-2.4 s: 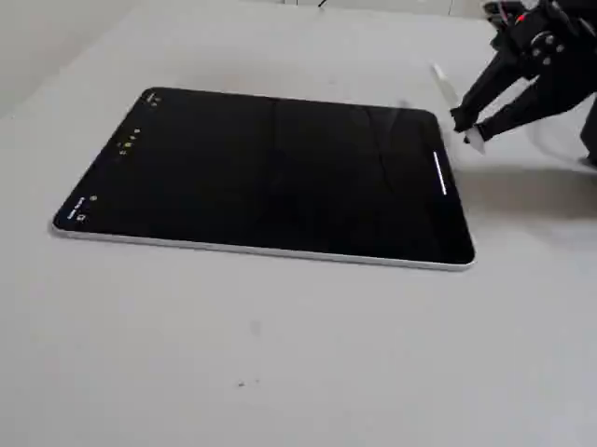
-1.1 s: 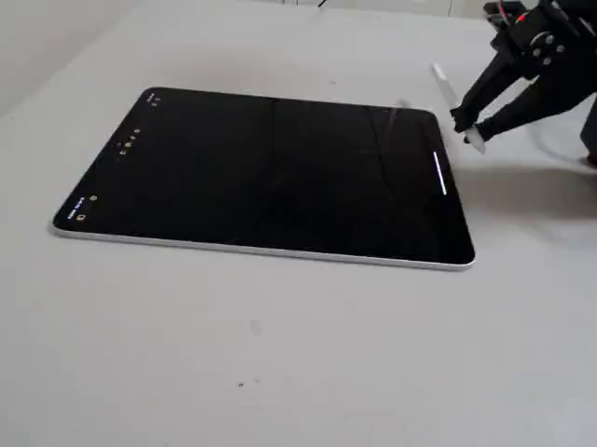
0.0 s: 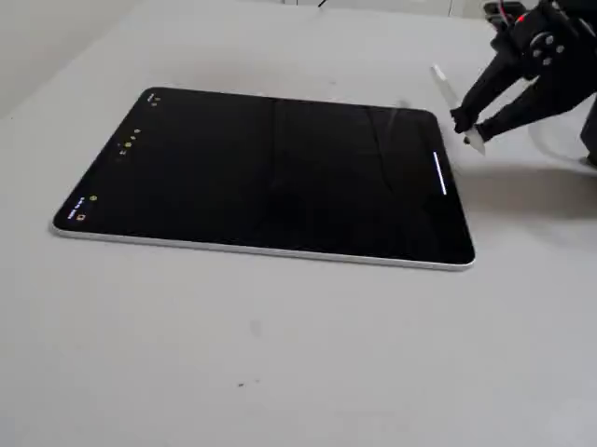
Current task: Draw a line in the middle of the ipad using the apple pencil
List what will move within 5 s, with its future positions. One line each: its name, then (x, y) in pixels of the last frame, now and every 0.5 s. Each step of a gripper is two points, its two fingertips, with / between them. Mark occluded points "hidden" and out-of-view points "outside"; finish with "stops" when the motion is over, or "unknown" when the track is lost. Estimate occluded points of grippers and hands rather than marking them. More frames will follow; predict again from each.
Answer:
white Apple Pencil: (458, 107) (406, 77) (355, 46) (303, 47) (252, 57) (211, 66) (211, 71) (221, 72) (256, 74) (282, 75) (298, 76)
black robot gripper: (457, 122)/(470, 138) (404, 97)/(417, 98) (352, 71)/(363, 58) (302, 80)/(313, 63) (252, 98)/(264, 79) (213, 113)/(225, 93) (212, 118)/(225, 98) (223, 119)/(235, 98) (259, 122)/(269, 102) (287, 124)/(296, 104) (302, 125)/(311, 104)

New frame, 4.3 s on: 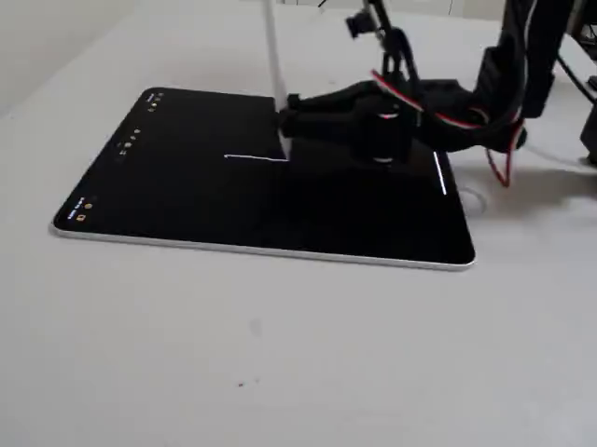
white Apple Pencil: (276, 75) (292, 76) (304, 76) (305, 69) (347, 71) (400, 77) (453, 82) (455, 91) (457, 100) stops
black robot gripper: (281, 124)/(290, 103) (296, 124)/(305, 104) (308, 125)/(317, 104) (309, 116)/(318, 97) (349, 108)/(360, 99) (399, 100)/(412, 104) (450, 93)/(464, 109) (451, 102)/(465, 118) (452, 112)/(465, 127) stops

